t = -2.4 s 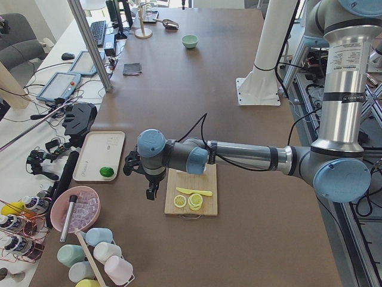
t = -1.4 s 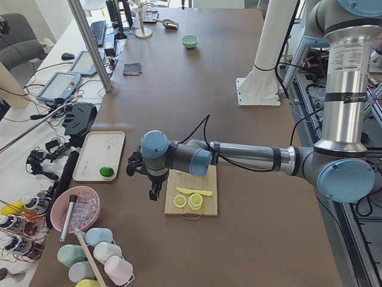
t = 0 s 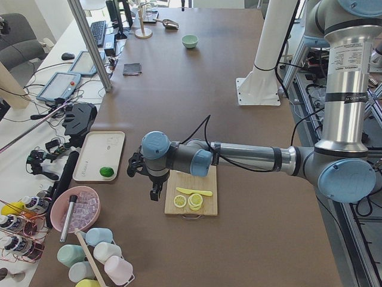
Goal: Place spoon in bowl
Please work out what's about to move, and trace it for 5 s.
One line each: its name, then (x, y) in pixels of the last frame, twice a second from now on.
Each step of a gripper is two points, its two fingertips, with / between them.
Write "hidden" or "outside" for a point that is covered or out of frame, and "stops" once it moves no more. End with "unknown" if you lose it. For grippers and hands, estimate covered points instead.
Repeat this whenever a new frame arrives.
green bowl: (190, 41) (190, 41) (190, 41) (190, 41) (190, 41) (189, 41) (188, 42) (188, 46) (190, 58) (193, 68) (197, 76)
left gripper: (154, 201)/(156, 198) (154, 201)/(156, 198) (156, 196)/(158, 193) (158, 191)/(160, 188) (160, 185)/(161, 182) (165, 181)/(166, 178) (171, 178)/(172, 175) (175, 175)/(177, 173) (179, 174)/(180, 172) stops
right gripper: (183, 10)/(183, 8) (183, 14)/(183, 13) (184, 20)/(184, 19) (184, 26)/(185, 25) (185, 32)/(186, 31) (186, 35)/(187, 33) (187, 36)/(187, 35) (188, 42)/(188, 40) (191, 53)/(191, 52) (195, 63)/(195, 62) (199, 71)/(199, 69)

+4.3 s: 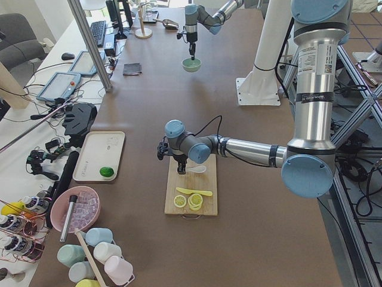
green bowl: (192, 65) (196, 73) (199, 79) (201, 82) stops
white spoon: (194, 170) (194, 170) (192, 162) (189, 140) (191, 114) (195, 93) (197, 84) (197, 85) (196, 85) hidden hidden
left gripper: (181, 174)/(182, 172) (181, 173)/(182, 171) (180, 166)/(181, 164) (178, 143)/(179, 141) (181, 117)/(182, 116) (188, 95)/(189, 94) (191, 87)/(192, 85) (188, 92)/(189, 89) (185, 96)/(185, 94) (171, 126)/(172, 123) (167, 152)/(169, 149)
right gripper: (193, 60)/(193, 59) (197, 68)/(197, 66) (201, 74)/(201, 72) (202, 77)/(202, 75) (199, 75)/(200, 73) (194, 59)/(195, 57) (190, 41)/(190, 40) (189, 36)/(190, 35) (189, 31)/(189, 30) (188, 24)/(188, 23) (187, 20)/(188, 19)

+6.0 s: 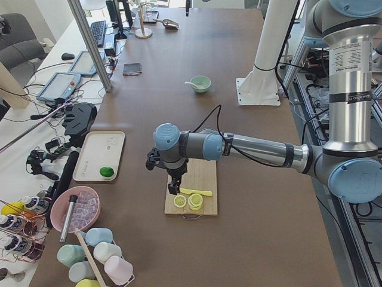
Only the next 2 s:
left gripper: (173, 194)/(175, 191) (170, 189)/(173, 186) (168, 187)/(171, 184) (169, 190)/(172, 187) (169, 193)/(172, 190)

